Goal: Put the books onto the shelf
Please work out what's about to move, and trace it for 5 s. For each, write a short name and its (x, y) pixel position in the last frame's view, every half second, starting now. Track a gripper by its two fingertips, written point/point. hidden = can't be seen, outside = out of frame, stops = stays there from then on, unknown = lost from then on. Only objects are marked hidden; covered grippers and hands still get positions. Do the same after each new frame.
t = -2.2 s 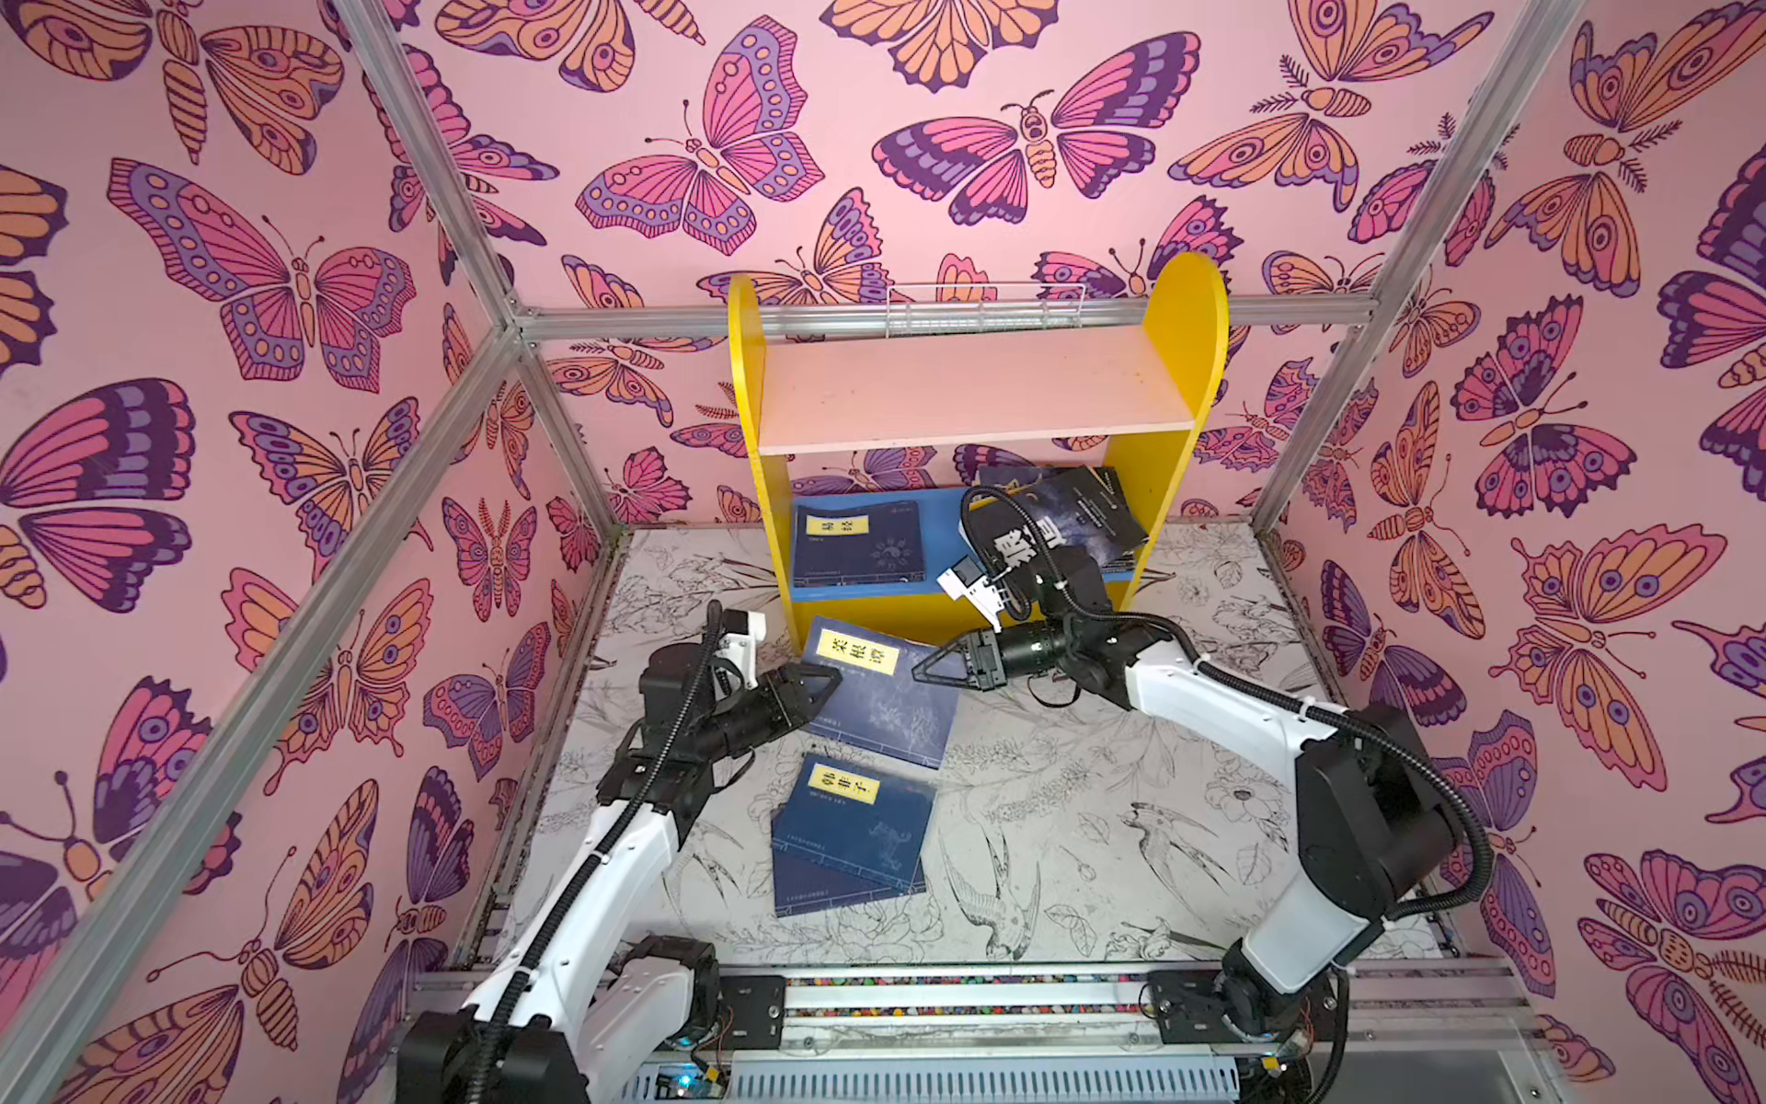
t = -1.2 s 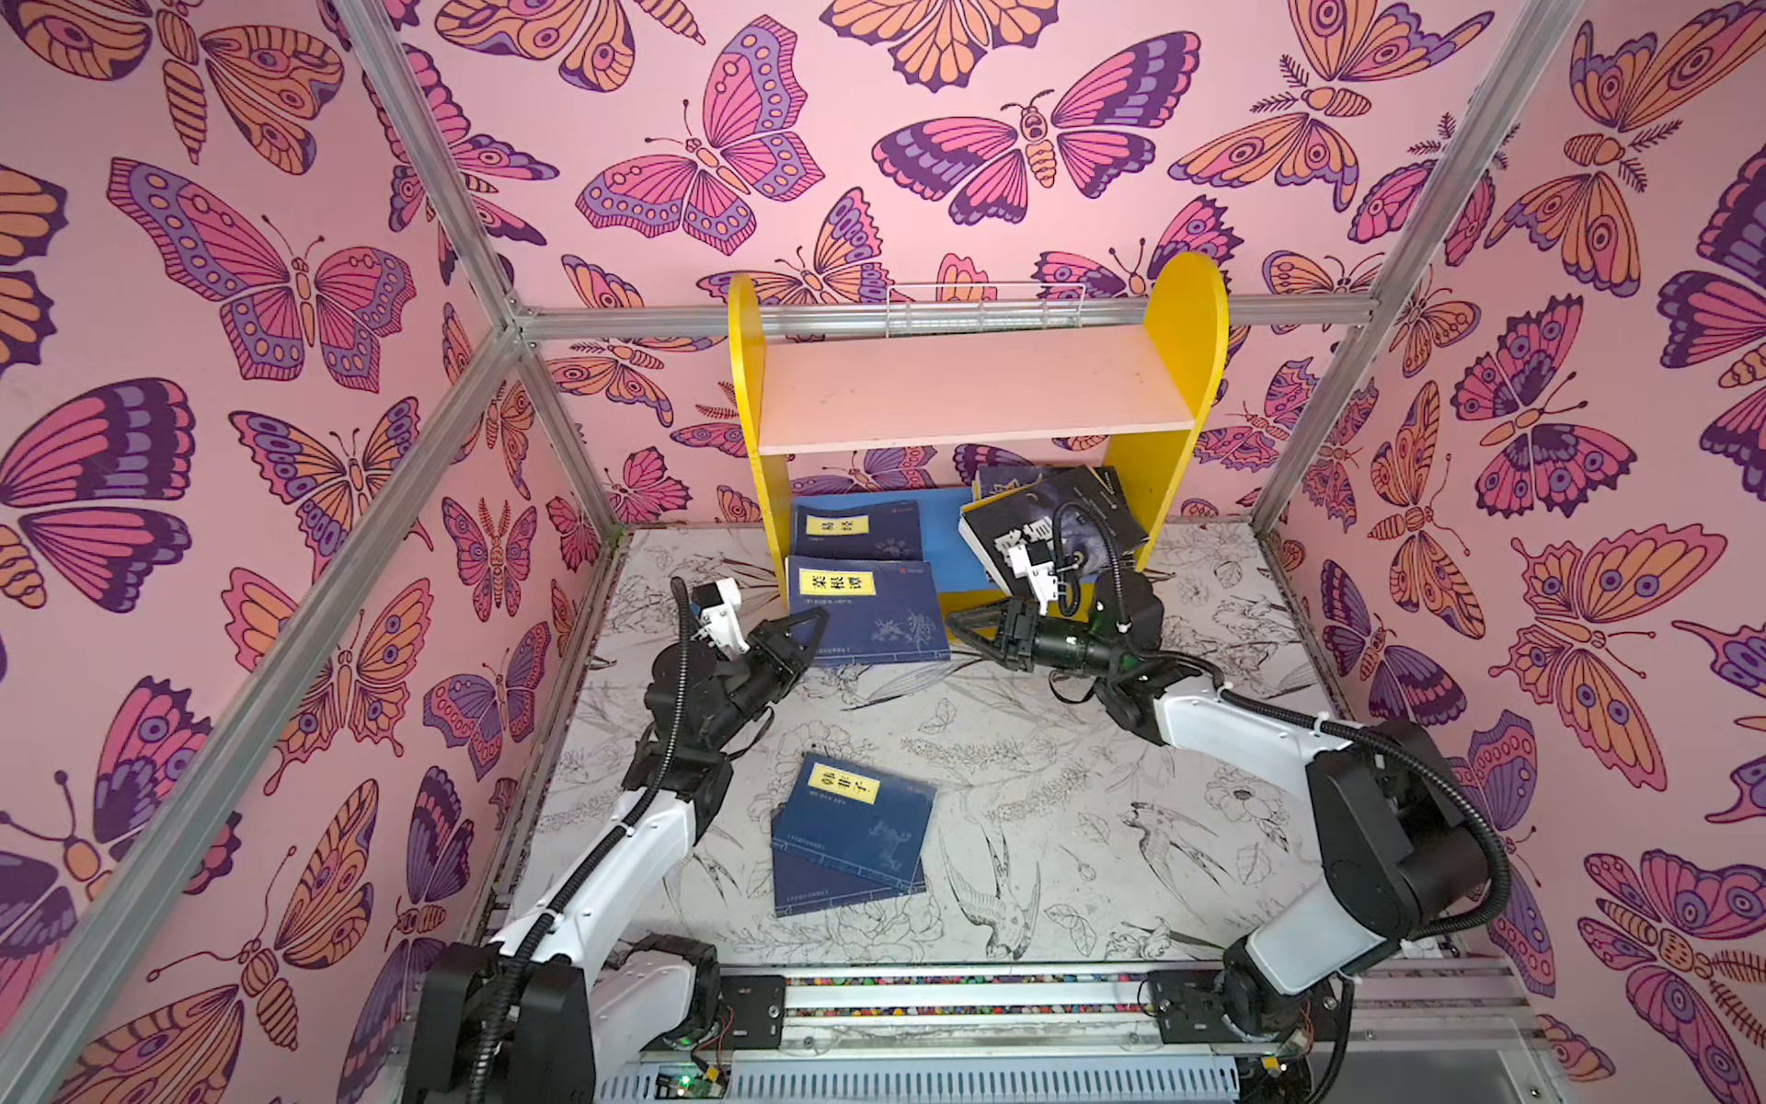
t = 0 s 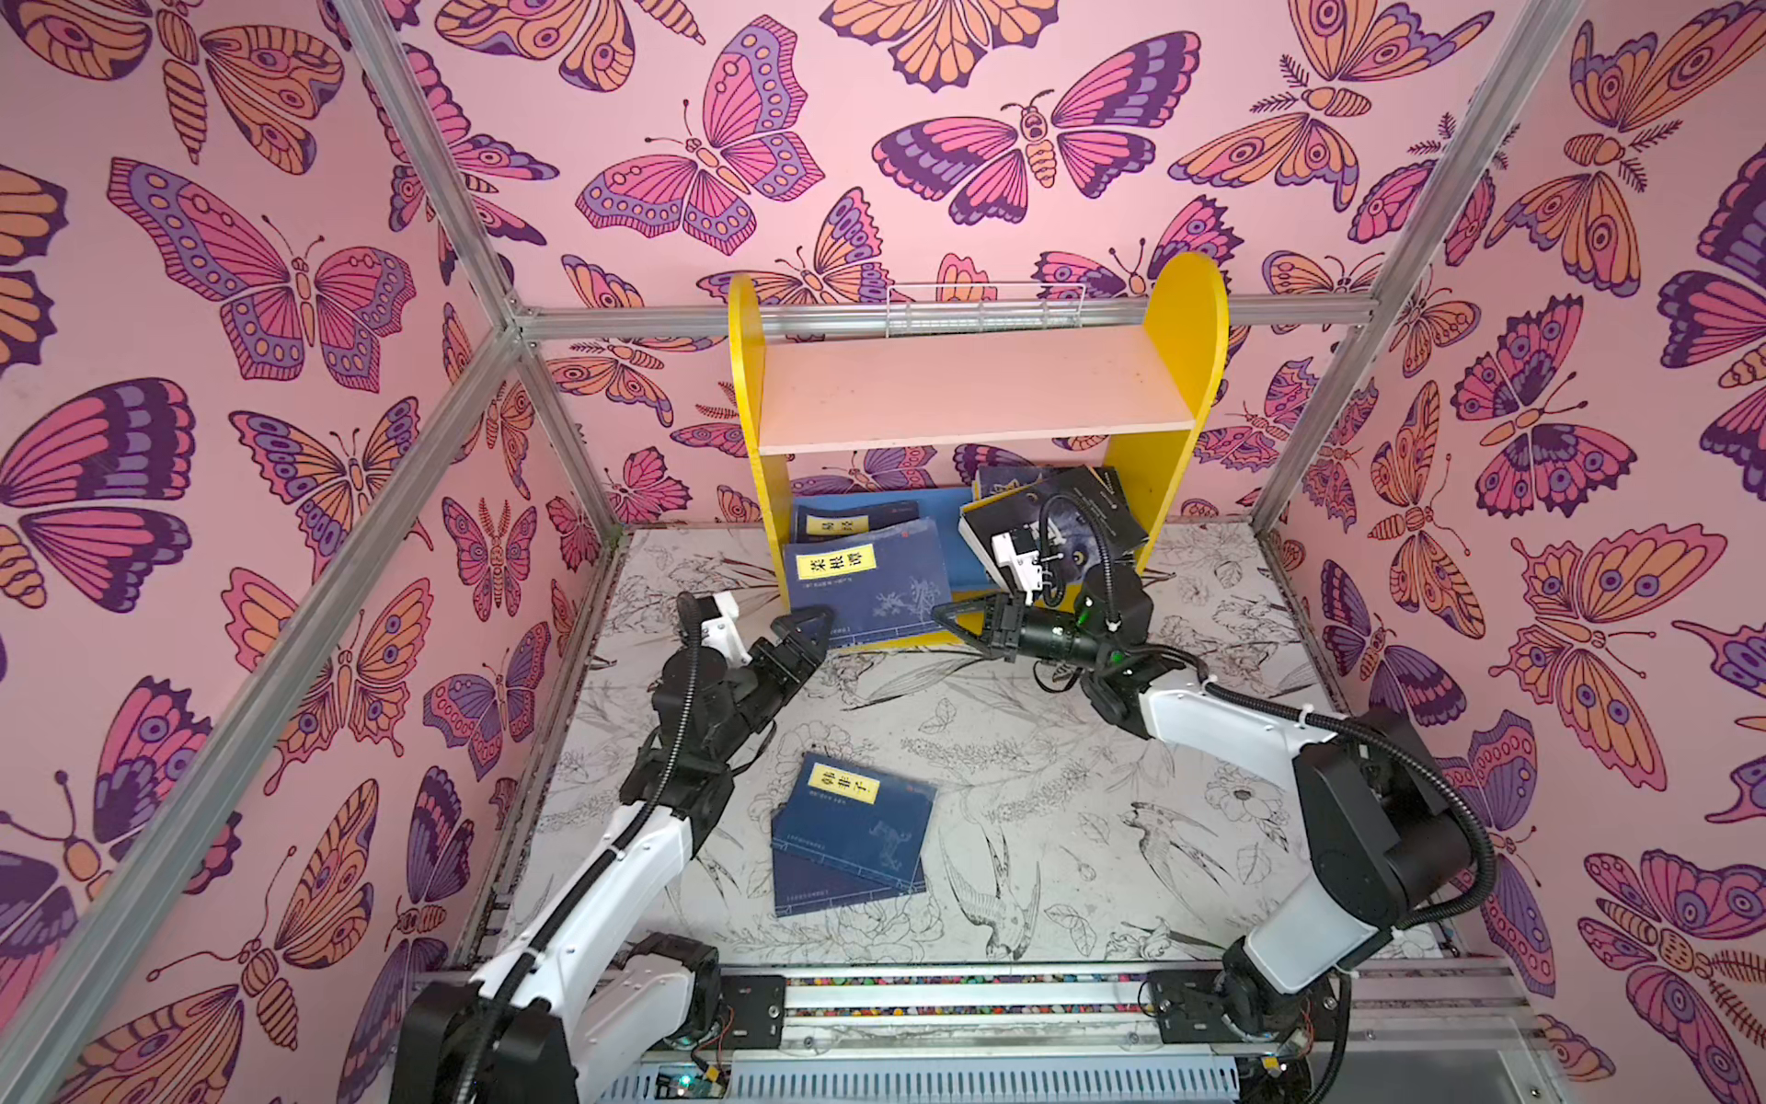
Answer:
navy book with yellow label: (869, 585) (872, 558) (872, 527) (853, 519) (858, 530) (866, 541) (865, 541) stops
robot's left gripper: (805, 643)/(829, 611) (718, 745)/(751, 691) (723, 769)/(758, 714) stops
robot's right gripper: (934, 614)/(934, 615) (938, 582)/(940, 583) (918, 550)/(920, 551) (898, 542)/(900, 543) (898, 535)/(918, 545) (903, 540)/(934, 550) (901, 541)/(934, 546) (903, 559)/(935, 560) (896, 553)/(925, 554) (886, 553)/(915, 554) (881, 556)/(921, 553)

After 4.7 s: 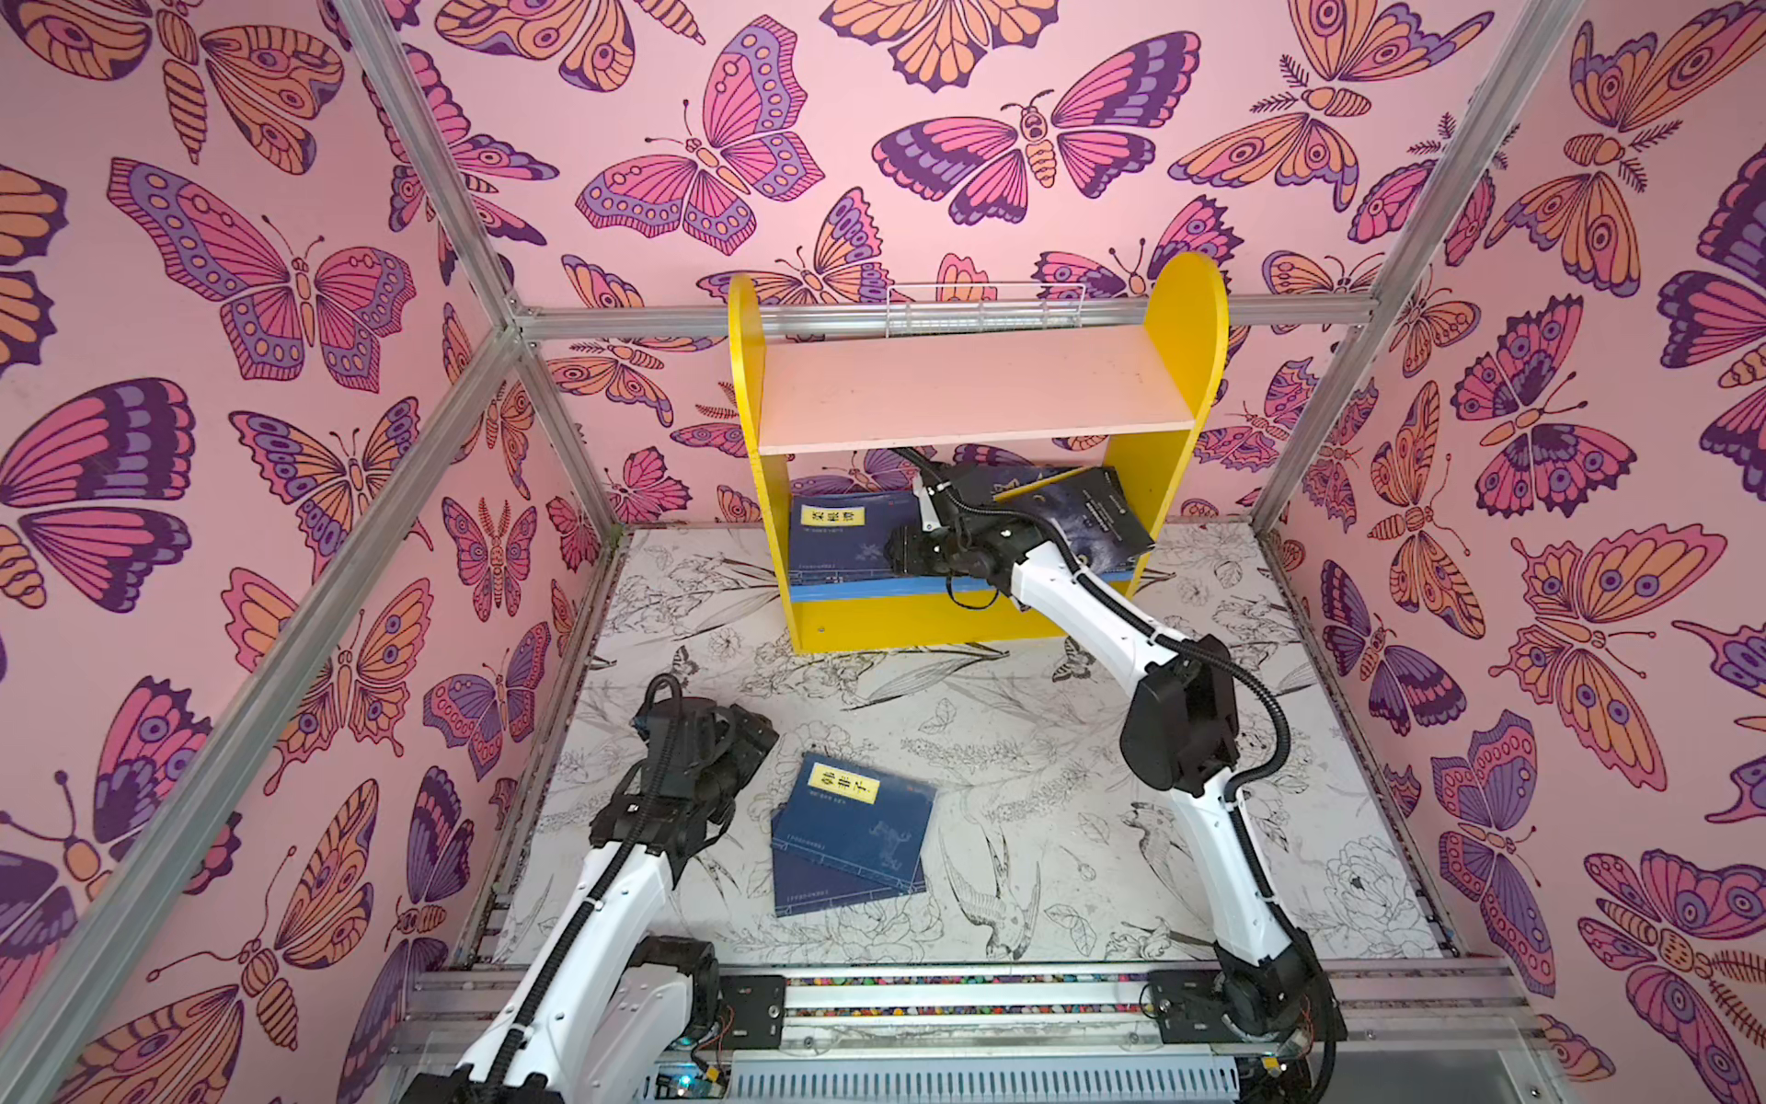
black book with white lettering: (1062, 533) (1062, 533) (1062, 533) (1062, 533) (1062, 533) (1062, 533) (1060, 535) (1060, 535) (1060, 533) (1054, 507) (1059, 497)
robot's right gripper: (884, 551)/(916, 552) (881, 565)/(922, 561) (883, 581)/(921, 573) (892, 582)/(917, 574) (907, 578)/(916, 575) (899, 588)/(919, 580) (945, 568)/(961, 562) (1040, 629)/(1040, 629) (1025, 613)/(1025, 613) (1015, 566)/(1015, 566) (1039, 546)/(1039, 546)

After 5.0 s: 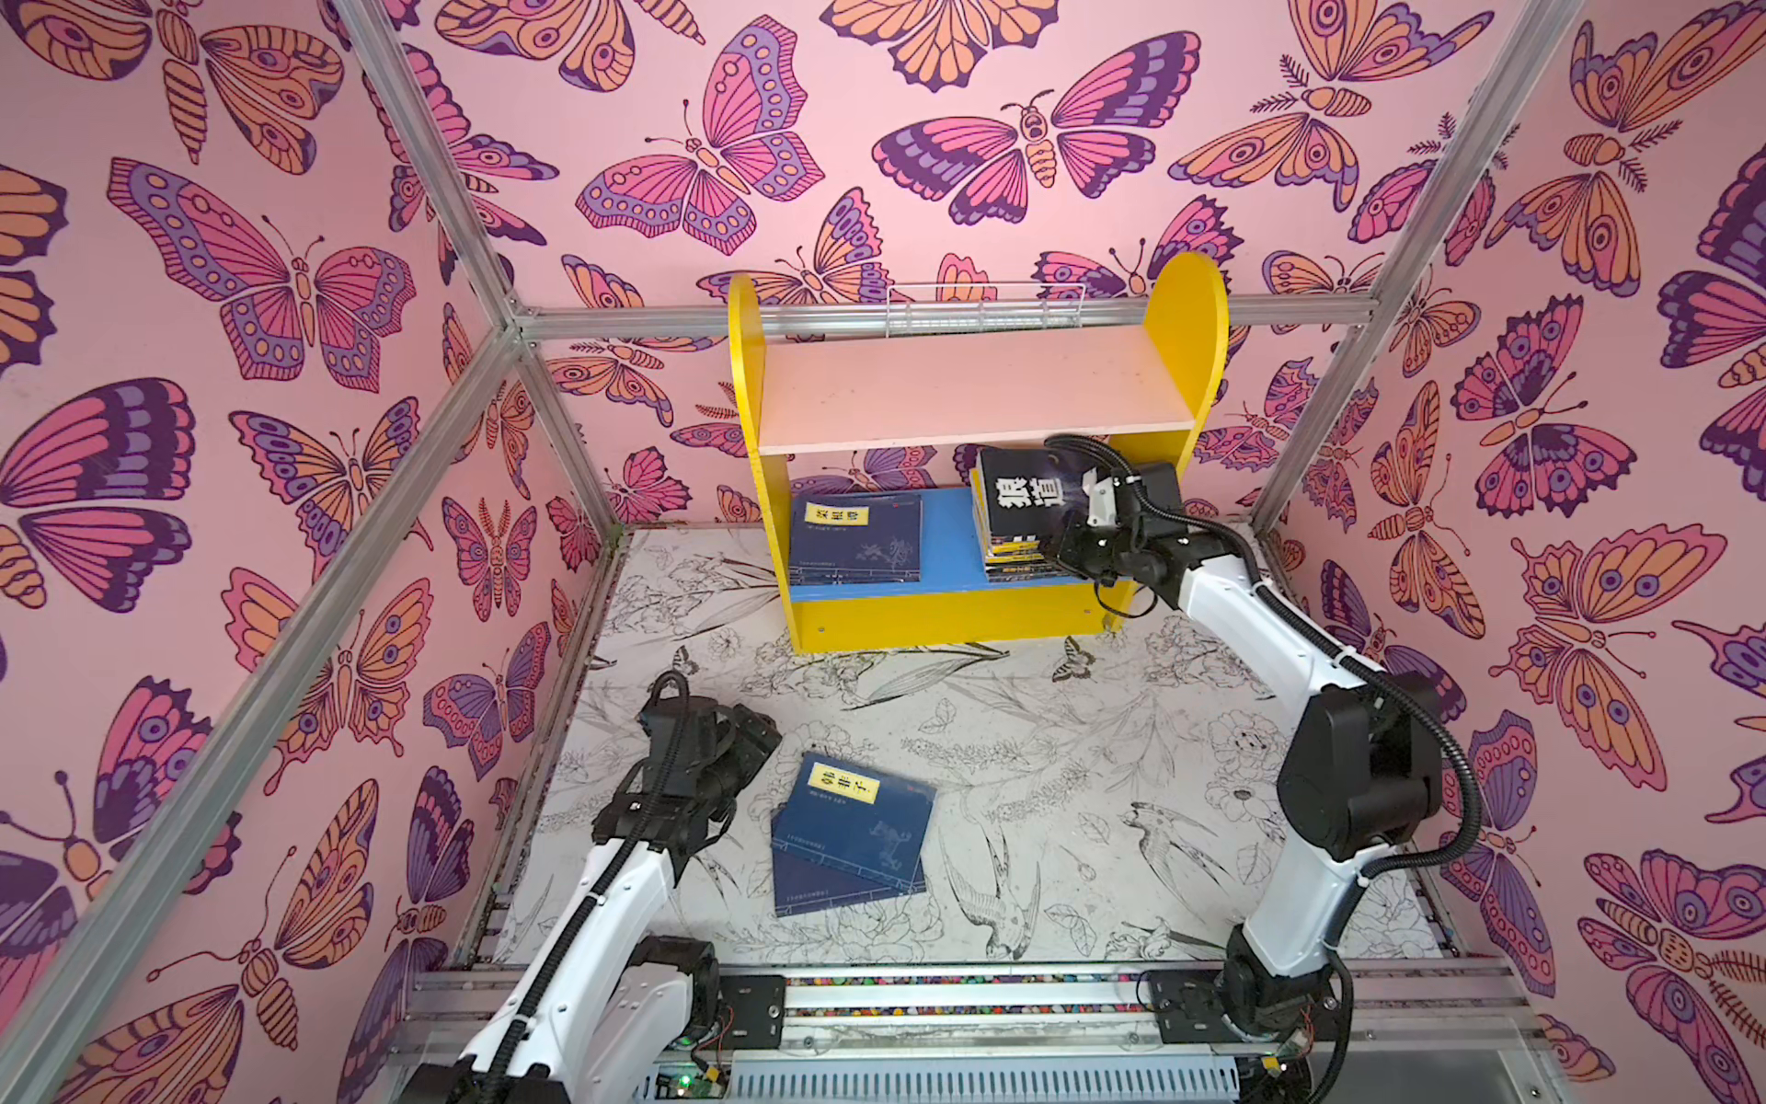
teal-blue book with yellow label: (853, 820) (853, 820) (853, 820) (849, 814) (844, 785) (847, 743) (855, 685) (863, 661) (845, 636) (837, 622) (858, 580)
robot's left gripper: (732, 771)/(770, 720) (732, 770)/(770, 721) (754, 781)/(801, 743) (776, 804)/(816, 780) (783, 798)/(814, 781) (768, 744)/(808, 712) (789, 719)/(820, 688) (817, 685)/(819, 682) (804, 664)/(805, 661) (797, 657)/(798, 654) (759, 706)/(779, 671)
robot's right gripper: (1040, 546)/(1040, 546) (1061, 563)/(1066, 565) (932, 785)/(957, 771) (911, 827)/(930, 815) (886, 746)/(891, 746) (907, 701)/(908, 702) (917, 646)/(917, 646) (923, 634)/(928, 641) (918, 673)/(925, 683) (905, 649)/(906, 650) (935, 604)/(935, 606)

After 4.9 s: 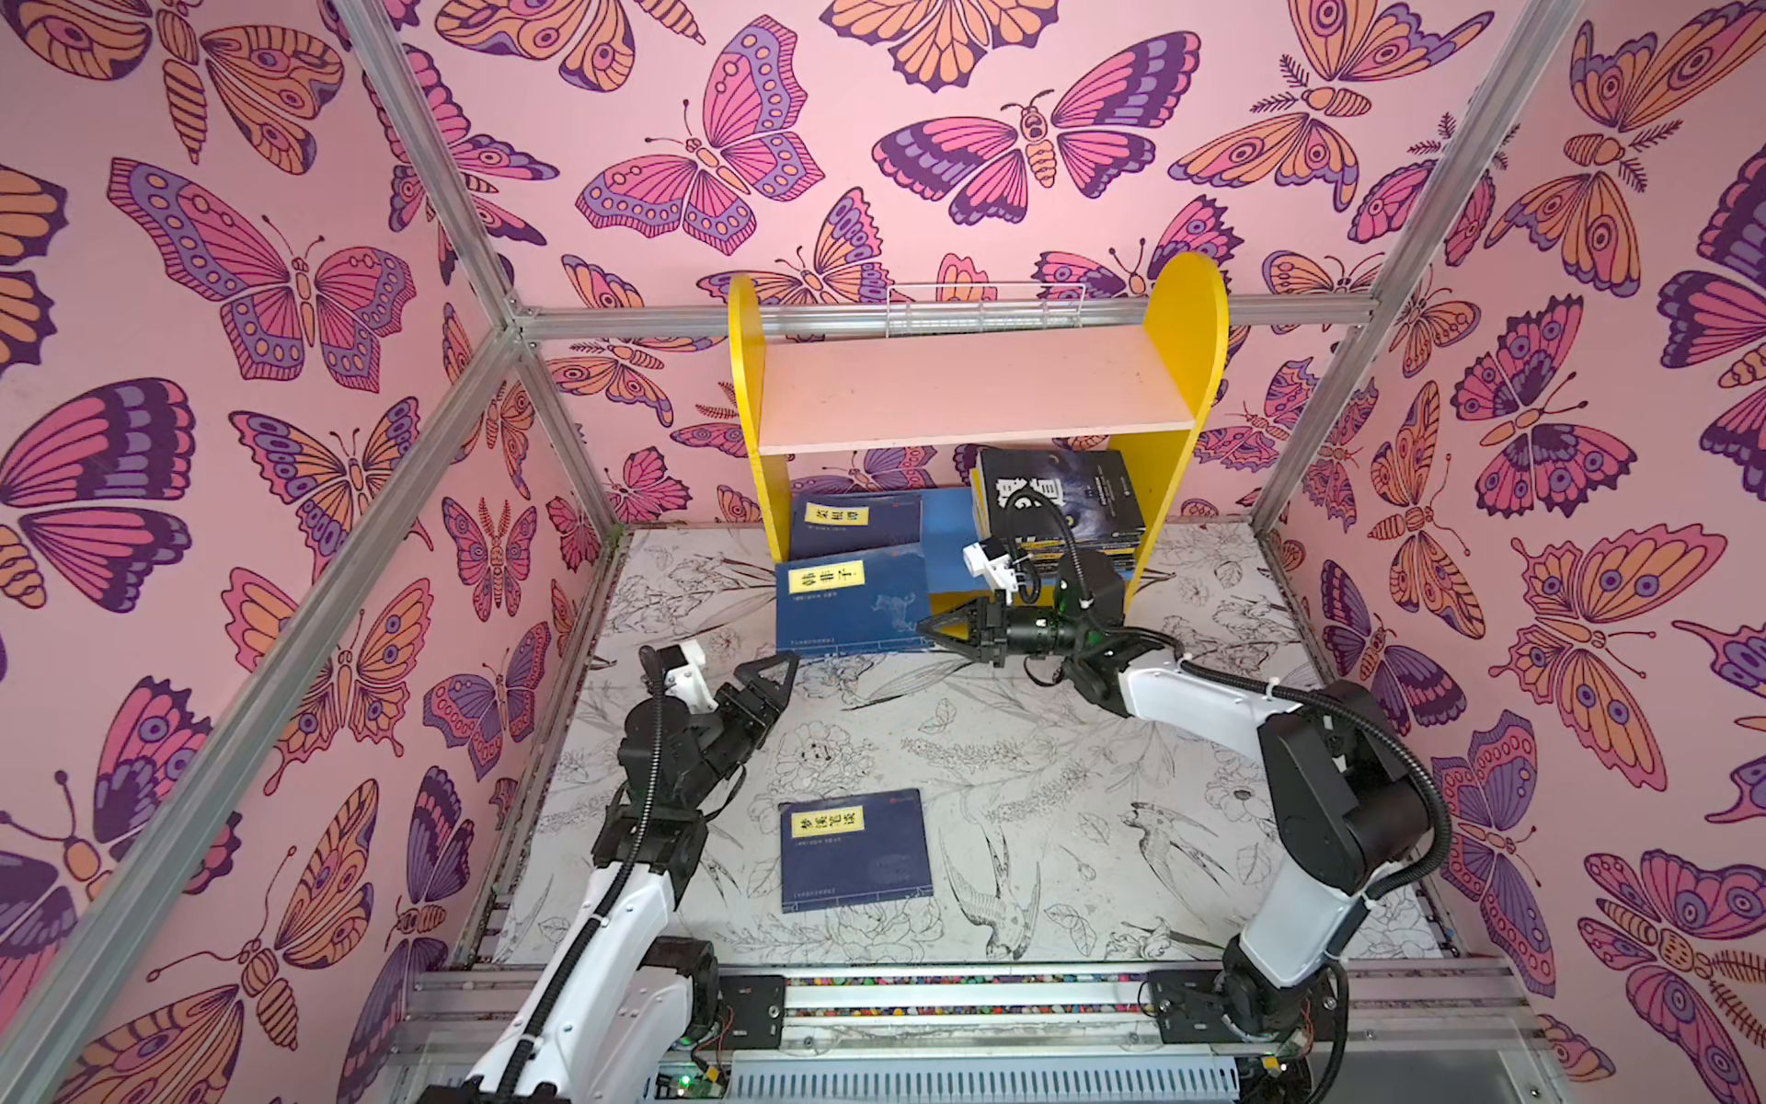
teal-blue book with yellow label: (853, 602) (872, 519) (858, 515) (857, 524) stops
robot's left gripper: (777, 684)/(794, 655) (735, 746)/(764, 706) (734, 745)/(764, 706) (734, 746)/(765, 707) (735, 748)/(766, 708) (736, 748)/(767, 708) (737, 750)/(768, 711) (734, 774)/(770, 735) (758, 841)/(805, 812) (782, 850)/(828, 831) (805, 812)/(850, 794)
robot's right gripper: (919, 629)/(920, 631) (932, 544)/(933, 545) (904, 547)/(906, 548) (897, 542)/(907, 548) (891, 543)/(923, 556) (892, 550)/(921, 557) (883, 546)/(916, 550) (908, 580)/(955, 567) (912, 840)/(939, 800) (883, 831)/(905, 800) (890, 738)/(918, 722)

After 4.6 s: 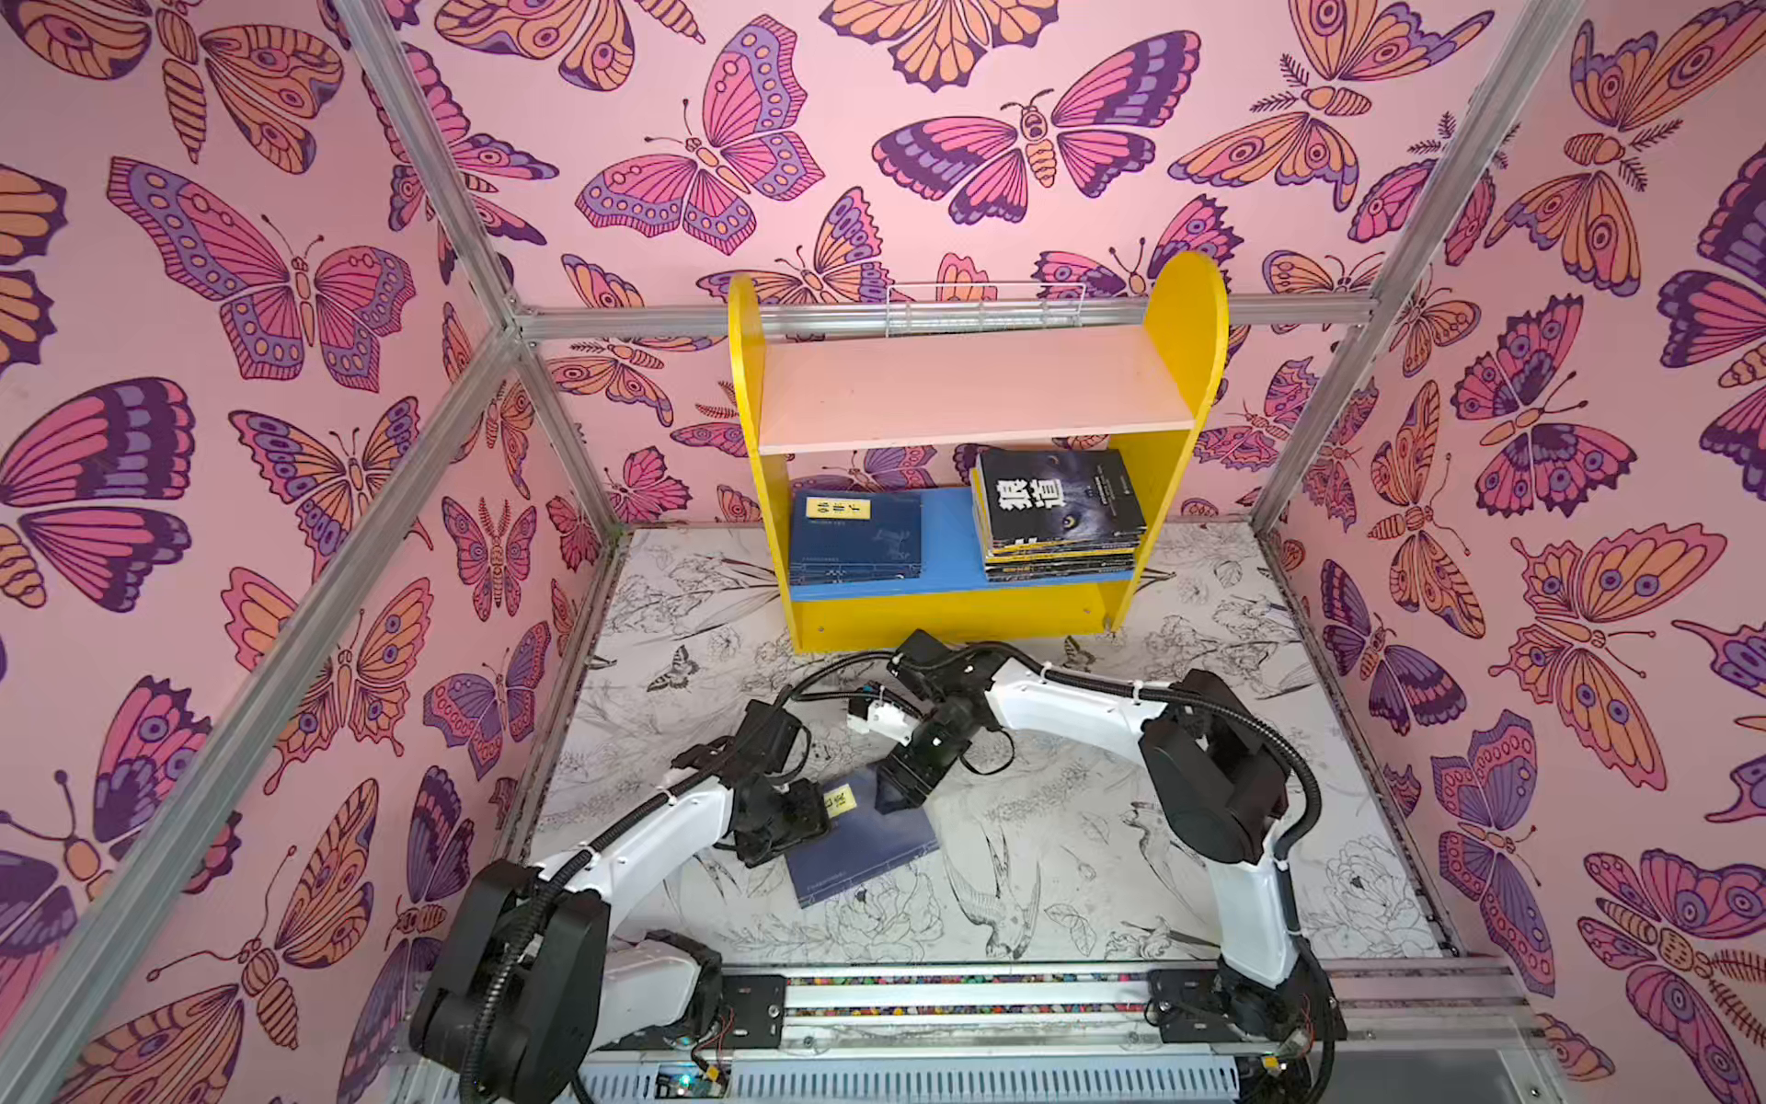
navy book with yellow label: (853, 831) (857, 813) (861, 795) (863, 772) (862, 725) (877, 679) (894, 639) (875, 631) (846, 647) stops
robot's left gripper: (786, 848)/(831, 829) (806, 808)/(851, 791) (799, 823)/(841, 807) (807, 819)/(844, 804) (801, 766)/(833, 736) (789, 733)/(815, 690) (800, 713)/(821, 672) (808, 709)/(827, 671) (816, 687)/(821, 675) (815, 672)/(817, 669) (812, 666)/(813, 663)
robot's right gripper: (878, 811)/(900, 784) (895, 736)/(927, 720) (910, 771)/(938, 757) (898, 748)/(910, 744) (902, 693)/(903, 693) (929, 649)/(930, 650) (955, 621)/(955, 622) (941, 605)/(941, 606) (905, 633)/(906, 634) (924, 619)/(930, 629) (926, 635)/(932, 644)

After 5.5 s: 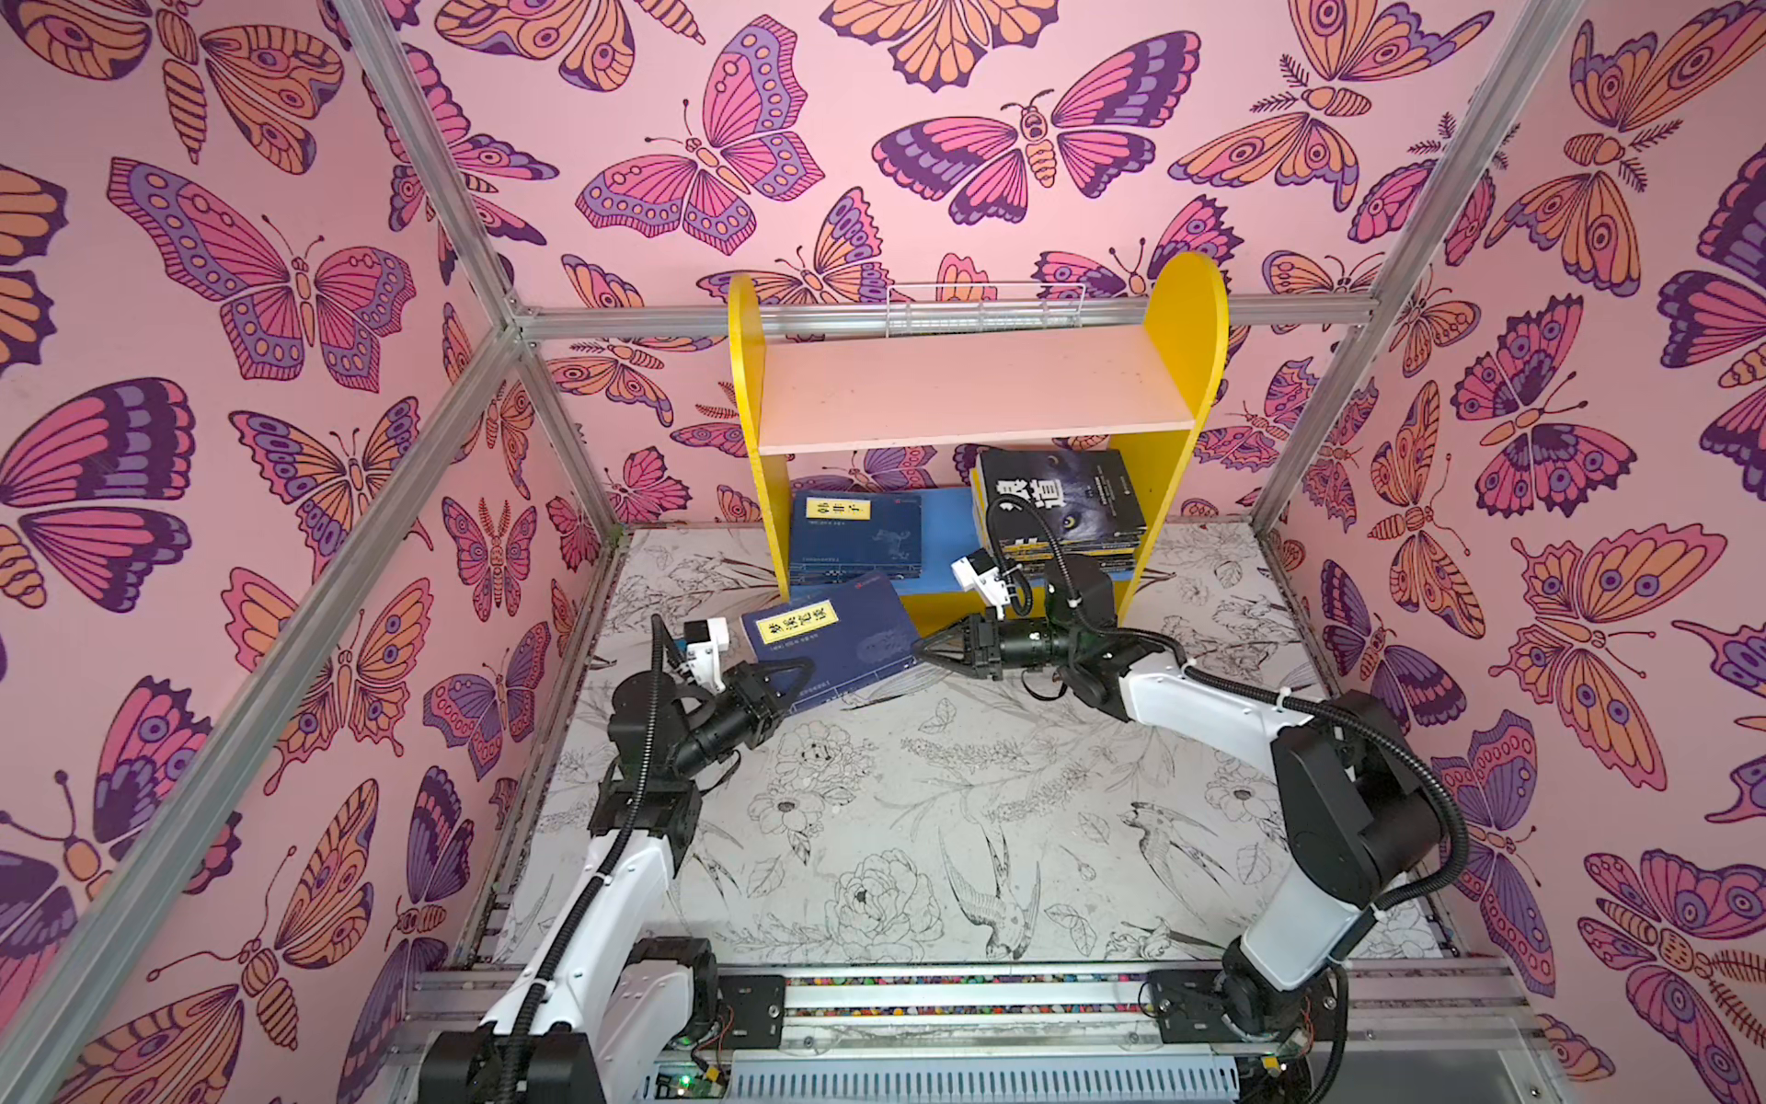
navy book with yellow label: (833, 643) (864, 614) (880, 587) (873, 566) (867, 544) (860, 527) stops
robot's left gripper: (811, 667)/(812, 664) (800, 683)/(811, 659) (765, 726)/(789, 685) (750, 752)/(785, 708) (749, 761)/(787, 714) (752, 764)/(791, 716) (753, 764)/(793, 716) (753, 764)/(793, 716) (752, 763)/(793, 715) (752, 761)/(793, 714) (731, 758)/(778, 712)
robot's right gripper: (913, 652)/(914, 654) (920, 639)/(920, 640) (959, 613)/(960, 614) (954, 579)/(955, 580) (922, 555)/(924, 556) (920, 548)/(922, 549) (907, 538)/(909, 539) (902, 531)/(903, 533) (893, 534)/(917, 546) (903, 540)/(934, 545) (998, 616)/(1038, 613)

